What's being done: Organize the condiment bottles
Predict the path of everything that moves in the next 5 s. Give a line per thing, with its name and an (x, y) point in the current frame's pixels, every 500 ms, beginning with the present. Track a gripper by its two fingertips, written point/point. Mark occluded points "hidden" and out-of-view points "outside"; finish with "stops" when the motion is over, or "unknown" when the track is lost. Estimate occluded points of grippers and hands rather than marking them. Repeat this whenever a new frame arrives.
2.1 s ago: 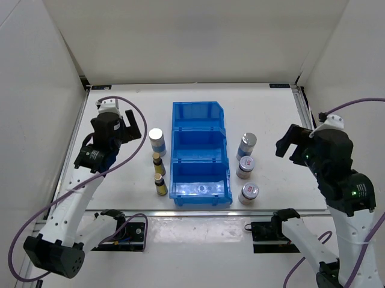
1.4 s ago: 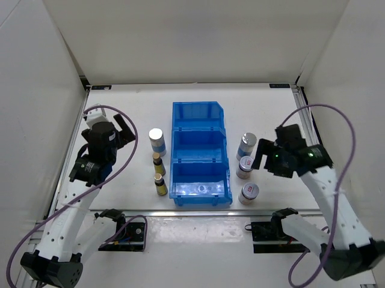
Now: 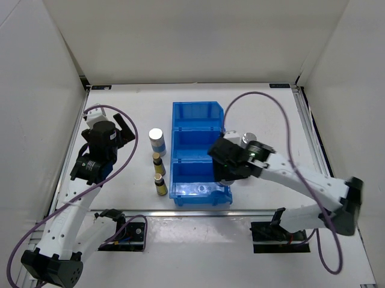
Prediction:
short spice jar with red-marked lid: (227, 175) (210, 181) stops
short spice jar with red-marked lid: (245, 167) (245, 167) (245, 167) (245, 167) (244, 167) (241, 161) (241, 161) (241, 162) (243, 167) (237, 157) hidden
robot's right gripper: (218, 176)/(234, 174) (203, 181)/(218, 178) (208, 161)/(231, 157) (240, 159)/(263, 161) (238, 168)/(254, 170) (247, 156)/(257, 157) (233, 161)/(254, 162) (233, 161)/(250, 161) (239, 167)/(254, 167) (219, 157)/(235, 153) (185, 173)/(199, 166)

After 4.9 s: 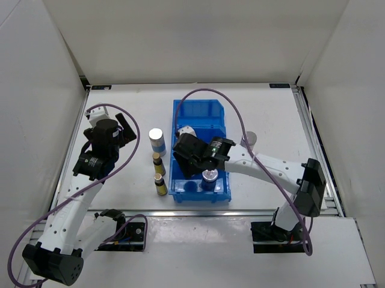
silver-capped shaker with blue label: (246, 146) (246, 146) (246, 146) (246, 146) (246, 146) (235, 135) (227, 136) (220, 141) (215, 143) stops
robot's left gripper: (108, 138)/(128, 128) (108, 138)/(128, 128) (108, 138)/(128, 129) (109, 138)/(129, 129) (109, 138)/(129, 129) (109, 138)/(129, 129) (109, 138)/(129, 129) (109, 138)/(129, 129) (120, 142)/(140, 135) (131, 140)/(152, 137) (145, 137)/(164, 137)
robot's right gripper: (186, 172)/(200, 164) (184, 183)/(197, 175) (182, 178)/(201, 168) (236, 134)/(259, 136) (241, 141)/(257, 143) (234, 135)/(249, 134) (212, 142)/(225, 139) (206, 143)/(227, 138) (240, 134)/(266, 132) (260, 166)/(285, 166) (256, 166)/(281, 165)

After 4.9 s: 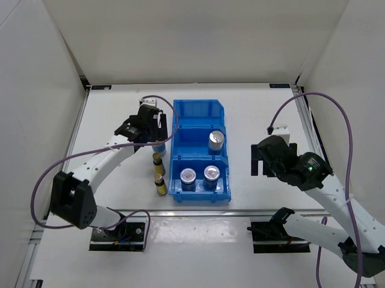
silver-capped shaker with blue label: (158, 142) (158, 142) (170, 138) (182, 133) (190, 139) stops
small yellow-label bottle: (159, 164) (159, 164) (159, 164) (159, 164) (159, 164) (159, 164) (159, 164) (159, 164) (159, 164) (158, 153) (178, 110)
robot's left gripper: (143, 135)/(163, 134) (149, 137)/(163, 136) (150, 108)/(166, 107) (176, 120)/(191, 121) (181, 131)/(195, 132) (178, 126)/(197, 128) (142, 129)/(165, 128) (143, 153)/(161, 152) (147, 157)/(161, 157) (150, 154)/(157, 154) (160, 94)/(168, 93)

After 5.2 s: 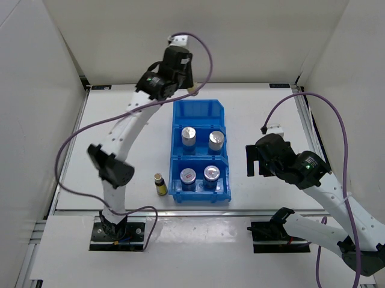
small yellow-label bottle: (192, 85) (212, 106) (214, 113) stops
small yellow-label bottle: (161, 184) (161, 184) (161, 184) (161, 184) (161, 184) (161, 181) (167, 146) (176, 114) (185, 107) (186, 113) (189, 112)
robot's left gripper: (183, 79)/(191, 79) (206, 106)/(213, 107) (203, 106)/(221, 109) (155, 106)/(179, 110) (144, 174)/(162, 175) (151, 180)/(162, 180) (156, 164)/(164, 165) (174, 99)/(182, 101) (184, 98)/(191, 99) (184, 107)/(190, 107) (176, 112)/(194, 111)
robot's right gripper: (250, 167)/(274, 165) (250, 167)/(274, 164) (250, 167)/(274, 164) (249, 167)/(274, 164) (247, 168)/(271, 165) (247, 168)/(271, 165) (248, 167)/(272, 165) (261, 163)/(288, 161) (271, 167)/(297, 166) stops

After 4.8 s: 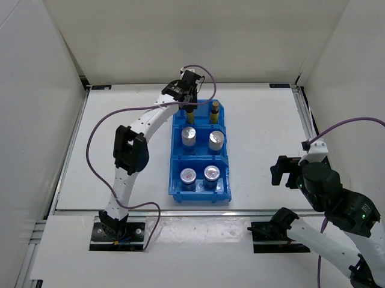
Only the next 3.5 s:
robot's left gripper: (184, 107)/(192, 107) (163, 104)/(183, 104) (111, 128)/(135, 126) (103, 150)/(127, 150) stops

